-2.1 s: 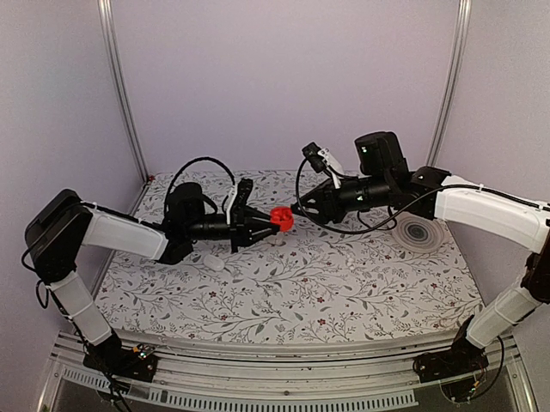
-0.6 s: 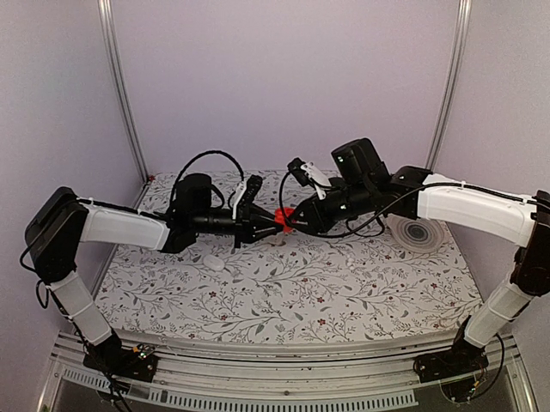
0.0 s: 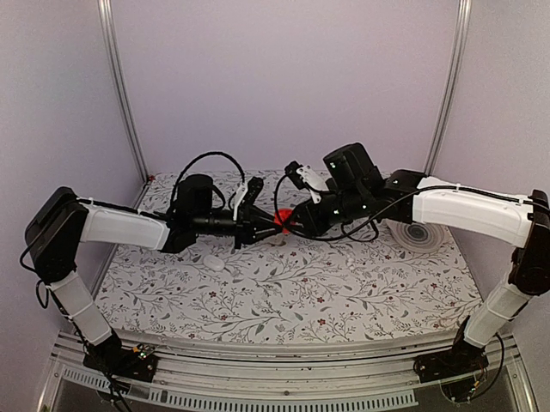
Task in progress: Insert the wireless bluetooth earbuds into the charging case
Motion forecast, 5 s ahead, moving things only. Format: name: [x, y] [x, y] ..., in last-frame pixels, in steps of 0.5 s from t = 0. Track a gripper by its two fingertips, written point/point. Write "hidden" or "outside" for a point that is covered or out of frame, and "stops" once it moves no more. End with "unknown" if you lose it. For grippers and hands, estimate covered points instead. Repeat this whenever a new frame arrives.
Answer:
robot's right gripper: [285, 225]/[292, 220] [284, 224]/[291, 220] [284, 222]/[288, 220] [291, 219]/[294, 218] [296, 220]/[298, 221] [295, 222]/[297, 224] [293, 218]/[294, 220] stops

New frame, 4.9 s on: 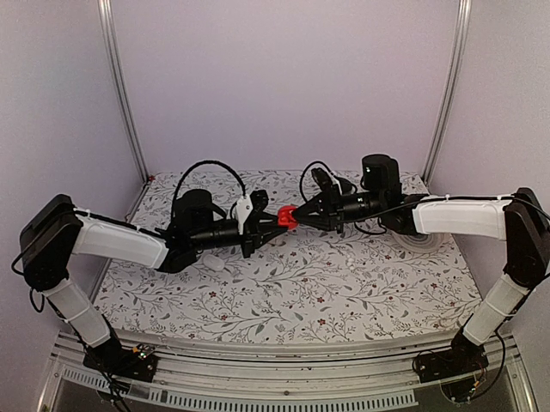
red charging case: [288, 217] [287, 225] [283, 223] [279, 220] [270, 219] [266, 219] [261, 220] [254, 221] [249, 222] stops
robot's left gripper: [284, 222]/[286, 229] [282, 229]/[284, 236] [281, 227]/[284, 234] [274, 224]/[277, 229] [262, 230]/[266, 234] [261, 228]/[265, 232] [257, 225]/[261, 229] [248, 229]/[252, 233] stops
robot's right gripper: [294, 216]/[295, 219] [297, 222]/[298, 225] [299, 230]/[301, 234] [304, 237]/[307, 240] [306, 273]/[310, 275] [295, 286]/[301, 286] [283, 288]/[297, 287] [280, 296]/[292, 293] [277, 304]/[287, 301] [276, 305]/[285, 301] [276, 307]/[283, 304]

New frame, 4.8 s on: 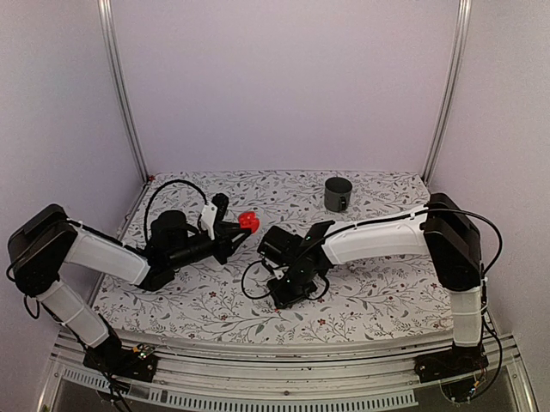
red charging case: [248, 221] [248, 221] [251, 224] [261, 230] [277, 232] [286, 230] stops
red earbud: [279, 306] [279, 306] [287, 300] [300, 288] stops
robot's left gripper: [245, 227]/[249, 231] [245, 227]/[249, 231] [246, 229]/[250, 233] [261, 237]/[265, 241] [277, 237]/[281, 242] [282, 234]/[286, 238] stops
robot's right gripper: [277, 307]/[285, 303] [277, 306]/[282, 304] [284, 295]/[288, 294] [299, 246]/[304, 245] [299, 220]/[304, 220] [296, 216]/[302, 215] [295, 218]/[300, 217] [297, 220]/[302, 218] [294, 224]/[300, 222] [289, 226]/[296, 223] [288, 227]/[296, 224]

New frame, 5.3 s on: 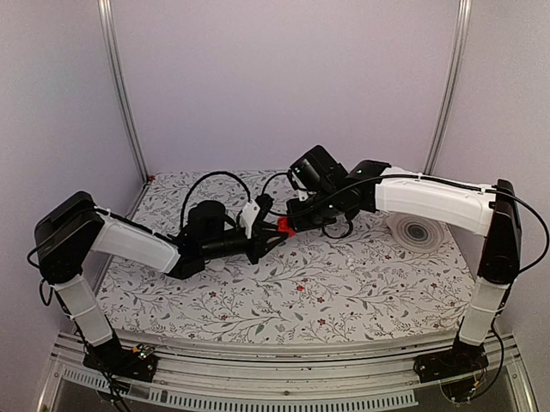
robot's right gripper: [287, 224]/[296, 223] [286, 218]/[293, 219] [291, 208]/[299, 209] [292, 207]/[299, 208] [290, 211]/[298, 211] [295, 215]/[303, 215] [292, 221]/[301, 220] [289, 219]/[297, 219] [292, 210]/[300, 211] [296, 211]/[303, 212] [297, 212]/[303, 213]

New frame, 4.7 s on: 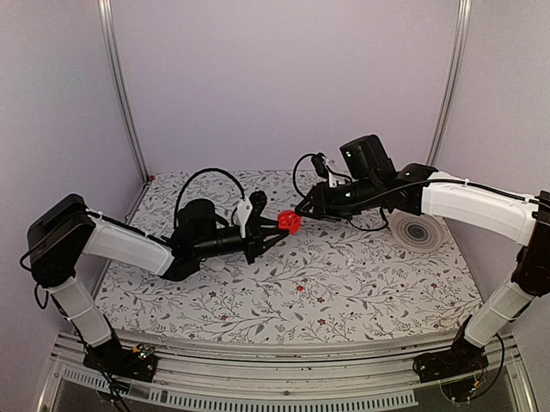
red charging case: [289, 222] [289, 221] [289, 221] [289, 221] [290, 221] [290, 222] [290, 224] [288, 227] [292, 231] [296, 234] [281, 225]
robot's left gripper: [285, 227]/[288, 233] [285, 227]/[288, 233] [285, 227]/[288, 233] [285, 226]/[288, 231] [285, 227]/[288, 232] [285, 227]/[288, 232] [285, 231]/[288, 238] [283, 232]/[286, 239] [281, 228]/[284, 234] [291, 235]/[293, 243] [286, 226]/[289, 231]
robot's right gripper: [296, 211]/[303, 212] [297, 214]/[303, 215] [297, 213]/[301, 214] [291, 212]/[295, 212] [292, 217]/[296, 217] [293, 214]/[302, 214] [300, 196]/[308, 197] [286, 217]/[296, 216] [304, 221]/[314, 219] [293, 227]/[304, 225] [316, 226]/[328, 225]

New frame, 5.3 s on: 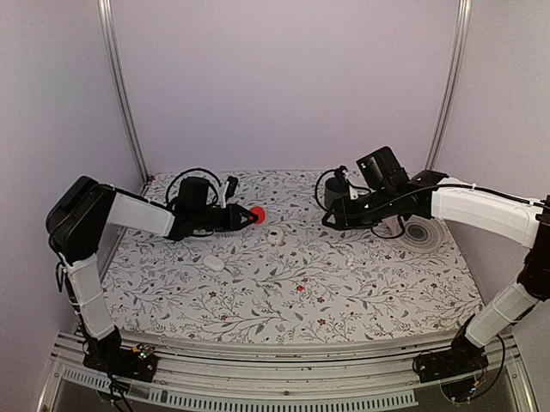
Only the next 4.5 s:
red charging case: [256, 215] [256, 229] [255, 232] stops
white charging case: [275, 236] [275, 236] [275, 236] [275, 236] [275, 236] [275, 236] hidden hidden hidden [314, 213]
robot's left gripper: [254, 219]/[257, 219] [252, 232]/[257, 228] [238, 229]/[251, 224] [206, 183]/[235, 180] [214, 183]/[239, 182] [268, 232]/[289, 236] [265, 237]/[286, 242] [272, 241]/[285, 244] [294, 208]/[304, 215] [307, 213]/[317, 224]
robot's right gripper: [324, 222]/[337, 222] [321, 226]/[334, 226] [320, 224]/[335, 224] [334, 197]/[352, 198] [336, 193]/[355, 195] [335, 202]/[354, 204] [334, 203]/[352, 205] [328, 212]/[346, 213] [320, 213]/[334, 217] [317, 206]/[326, 211]

